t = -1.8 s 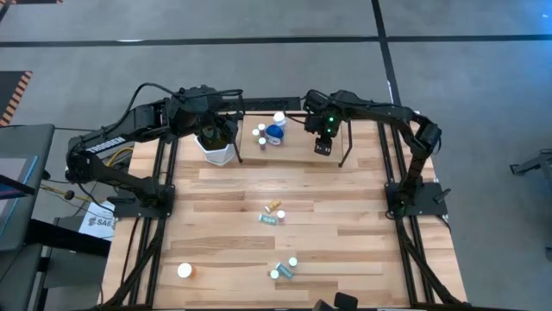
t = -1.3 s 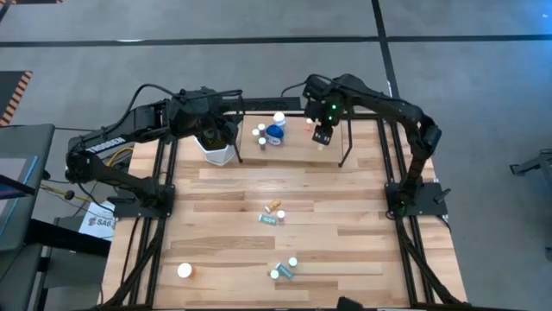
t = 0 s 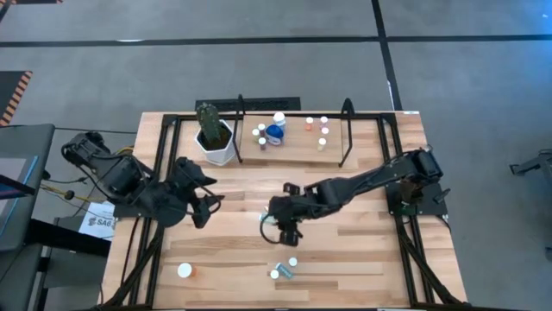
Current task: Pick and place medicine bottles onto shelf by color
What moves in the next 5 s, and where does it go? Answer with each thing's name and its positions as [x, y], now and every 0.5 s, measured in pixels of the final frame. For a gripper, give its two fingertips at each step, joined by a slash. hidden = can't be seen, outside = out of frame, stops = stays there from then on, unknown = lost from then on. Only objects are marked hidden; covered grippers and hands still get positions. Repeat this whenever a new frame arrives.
robot's left gripper: [218, 181]/[225, 195] [217, 179]/[225, 193] [217, 179]/[225, 192] [216, 178]/[224, 191] [216, 178]/[224, 191] [216, 177]/[224, 190] [215, 177]/[224, 189] [215, 172]/[224, 185] [216, 160]/[227, 170] [216, 153]/[227, 162] [216, 151]/[227, 160]
robot's right gripper: [275, 225]/[276, 214] [281, 220]/[283, 205] [282, 223]/[283, 209] [281, 223]/[282, 209] [278, 220]/[280, 206] [278, 216]/[278, 209] [278, 202]/[279, 194] [290, 153]/[292, 146] [294, 131]/[297, 125] stops

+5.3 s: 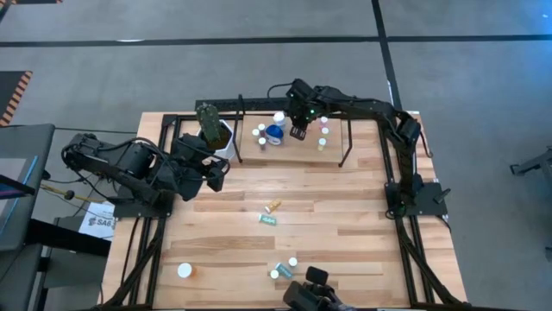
robot's left gripper: [216, 151]/[227, 160] [216, 152]/[227, 160] [216, 153]/[227, 161] [216, 153]/[227, 162] [216, 154]/[228, 163] [216, 154]/[228, 163] [216, 154]/[228, 163] [217, 159]/[228, 168] [220, 176]/[230, 187] [218, 189]/[226, 202] [217, 194]/[225, 205]
robot's right gripper: [294, 125]/[297, 120] [294, 125]/[297, 120] [292, 122]/[295, 116] [293, 126]/[296, 120] [290, 130]/[293, 125] [291, 131]/[295, 124] [294, 125]/[299, 115] [304, 140]/[308, 130] [305, 189]/[307, 177] [297, 256]/[297, 245] [297, 281]/[294, 268]

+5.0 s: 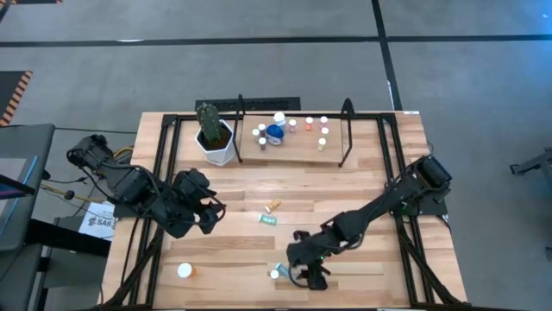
robot's left gripper: [217, 194]/[225, 205] [217, 194]/[226, 204] [217, 193]/[226, 203] [217, 193]/[226, 203] [216, 194]/[226, 204] [216, 195]/[225, 205] [216, 195]/[225, 205] [216, 195]/[225, 205] [216, 194]/[225, 206] [217, 188]/[226, 201] [221, 160]/[232, 169]
robot's right gripper: [297, 281]/[294, 268] [301, 279]/[295, 261] [296, 270]/[290, 254] [293, 272]/[287, 255] [292, 269]/[288, 252] [295, 268]/[291, 252] [294, 267]/[292, 255] [292, 264]/[290, 256] [290, 240]/[289, 233] [297, 177]/[299, 171] [296, 148]/[301, 144]

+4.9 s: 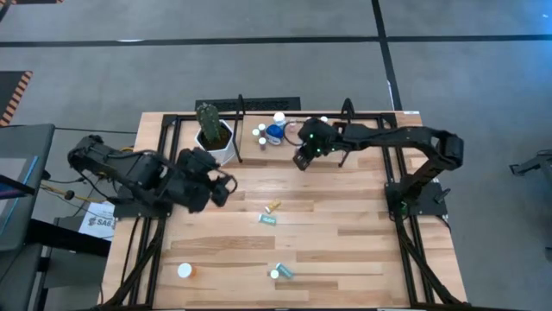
robot's left gripper: [221, 166]/[231, 176] [221, 144]/[234, 150] [220, 136]/[232, 143] [219, 133]/[231, 141] [218, 132]/[231, 140] [218, 132]/[231, 140] [219, 134]/[231, 141] [222, 142]/[233, 150] [208, 190]/[216, 201] [205, 202]/[213, 214] [208, 212]/[219, 222]
robot's right gripper: [297, 152]/[301, 148] [296, 145]/[301, 142] [295, 144]/[299, 140] [292, 145]/[296, 141] [292, 142]/[296, 138] [291, 140]/[297, 133] [289, 132]/[296, 122] [287, 160]/[289, 151] [279, 204]/[281, 194] [270, 267]/[269, 256] [279, 281]/[272, 265]

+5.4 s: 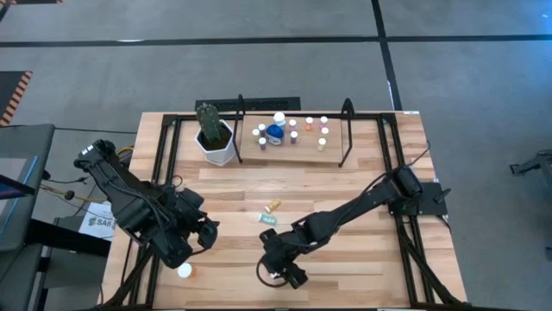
yellow bottle with white cap: [274, 275] [274, 275] hidden hidden hidden hidden hidden [292, 149] [285, 148] hidden hidden
robot's left gripper: [207, 214]/[219, 222] [207, 215]/[218, 223] [207, 214]/[218, 222] [207, 214]/[218, 222] [207, 213]/[218, 222] [210, 210]/[220, 220] [216, 188]/[228, 198] [220, 155]/[233, 161] [219, 152]/[233, 157] stops
robot's right gripper: [275, 280]/[265, 265] [274, 282]/[265, 267] [276, 284]/[268, 269] [276, 280]/[270, 269] [275, 266]/[272, 258] [282, 202]/[281, 195] [297, 160]/[299, 153] [287, 155]/[290, 149] [280, 149]/[284, 144] [273, 153]/[277, 148] [271, 151]/[276, 146]

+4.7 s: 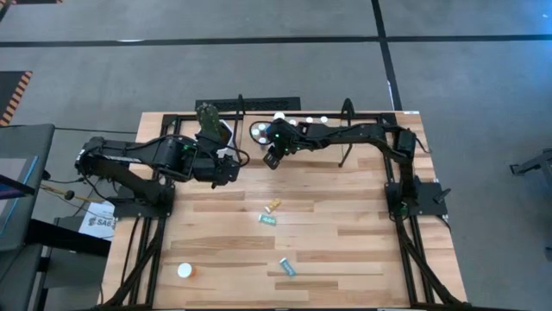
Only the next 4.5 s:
robot's left gripper: [218, 150]/[231, 156] [217, 150]/[231, 157] [218, 151]/[231, 157] [215, 164]/[227, 173] [210, 198]/[219, 210] [212, 216]/[221, 226] [211, 223]/[220, 232] stops
robot's right gripper: [270, 153]/[274, 148] [272, 152]/[278, 146] [279, 149]/[287, 139] [296, 184]/[300, 171] [277, 221]/[273, 205] [274, 211]/[271, 196] [273, 209]/[269, 196] [271, 212]/[266, 199] [274, 208]/[270, 195] [277, 207]/[274, 194]

